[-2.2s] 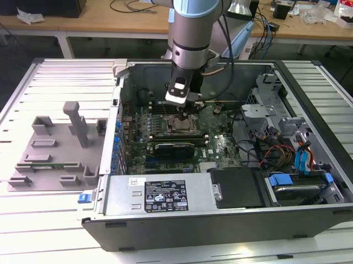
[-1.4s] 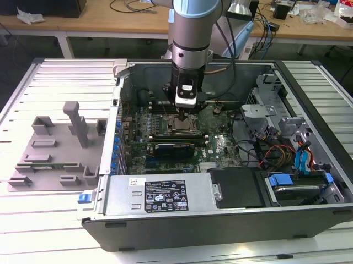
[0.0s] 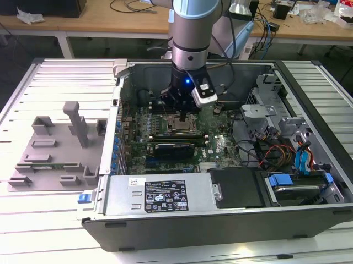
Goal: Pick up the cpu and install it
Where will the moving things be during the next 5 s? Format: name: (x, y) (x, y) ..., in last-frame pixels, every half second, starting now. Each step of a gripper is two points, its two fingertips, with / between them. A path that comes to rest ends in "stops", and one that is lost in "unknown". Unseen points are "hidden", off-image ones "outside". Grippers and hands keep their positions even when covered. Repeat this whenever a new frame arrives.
gripper: (183, 120)/(183, 120) (183, 120)/(183, 120) (182, 121)/(181, 121) (175, 122)/(175, 122) (173, 124)/(172, 124) (172, 124)/(172, 124) (172, 123)/(172, 123) (173, 119)/(172, 119) (183, 119)/(183, 119) (184, 116)/(183, 116) (184, 116)/(183, 116)

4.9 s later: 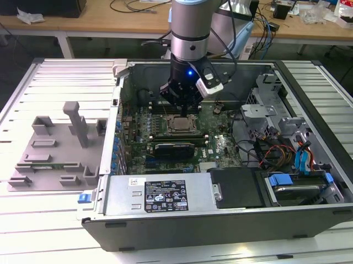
gripper: (184, 116)/(183, 116) (184, 116)/(183, 116) (184, 115)/(183, 115) (184, 115)/(183, 115) (175, 115)/(175, 115) (175, 111)/(175, 111) (175, 111)/(175, 111) (172, 111)/(172, 111) (172, 107)/(172, 107) (169, 107)/(169, 107) (166, 107)/(166, 107)

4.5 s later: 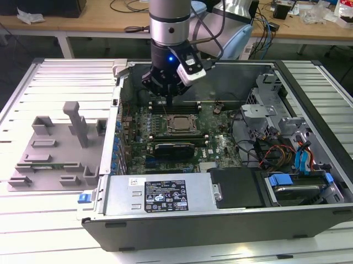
thin metal CPU socket lever: (164, 109) (164, 109) (164, 109) (164, 109) (165, 109) (166, 109) (167, 109) (168, 108) (171, 109) (174, 109) (178, 110)
gripper: (169, 107)/(169, 107) (166, 107)/(166, 107) (160, 108)/(159, 108) (156, 107)/(156, 107) (155, 103)/(155, 103) (155, 102)/(155, 102) (156, 101)/(156, 101) (168, 102)/(168, 102) (174, 102)/(174, 102) (177, 102)/(177, 102) (178, 104)/(178, 104)

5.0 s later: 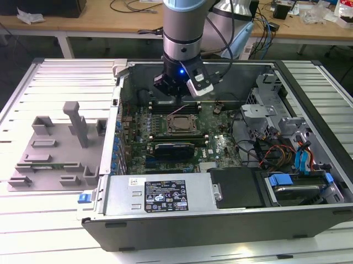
gripper: (178, 104)/(178, 104) (179, 106)/(179, 106) (179, 107)/(179, 107) (179, 110)/(179, 110) (179, 113)/(179, 113) (179, 111)/(179, 111) (179, 110)/(178, 110) (179, 112)/(179, 112) stops

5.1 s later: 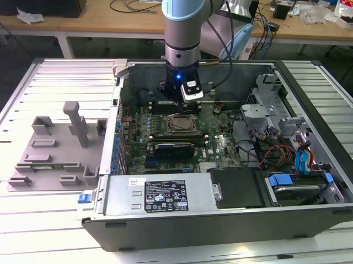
gripper: (182, 112)/(181, 112) (182, 113)/(182, 113) (183, 114)/(183, 114) (185, 115)/(185, 114) (185, 112)/(185, 112) (185, 112)/(185, 112) (185, 113)/(185, 113) (185, 115)/(185, 115) (185, 120)/(185, 120) (186, 127)/(185, 127) (185, 131)/(185, 131)

